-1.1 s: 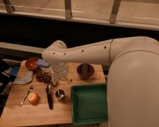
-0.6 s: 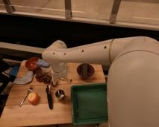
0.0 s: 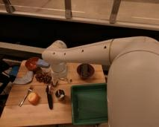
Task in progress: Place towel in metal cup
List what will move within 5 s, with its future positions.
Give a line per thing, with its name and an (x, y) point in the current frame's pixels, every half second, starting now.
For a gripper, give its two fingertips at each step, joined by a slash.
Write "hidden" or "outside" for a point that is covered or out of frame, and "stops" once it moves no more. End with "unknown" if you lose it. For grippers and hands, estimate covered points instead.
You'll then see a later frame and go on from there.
robot's right gripper: (56, 83)/(72, 82) (56, 83)/(72, 82) (56, 83)/(72, 82) (48, 78)/(63, 76) (31, 73)/(47, 71) (32, 73)/(48, 71) (24, 75)/(40, 73) (20, 78)/(35, 76) (20, 77)/(35, 75) (16, 79)/(31, 77) (19, 80)/(33, 79)

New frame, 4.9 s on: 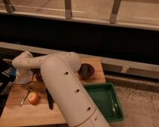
gray towel: (25, 79) (24, 79) (22, 78) (22, 77) (21, 72) (28, 70) (41, 73) (49, 76) (56, 79) (58, 81) (63, 86)
robot's right gripper: (18, 80)/(32, 79) (20, 80)/(33, 79) (26, 81)/(29, 80) (27, 79)/(28, 79) (24, 73)/(25, 73) (28, 70)/(29, 70) (41, 73)/(43, 73) (56, 79)/(57, 79) (57, 80)/(59, 80) (60, 82)/(61, 82) (65, 88)/(67, 88)

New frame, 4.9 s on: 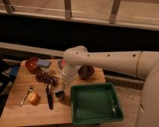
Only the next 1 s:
gray towel: (63, 85) (61, 88) (58, 90)
robot's right gripper: (65, 87)/(66, 87) (61, 89)/(67, 91) (54, 89)/(69, 92)

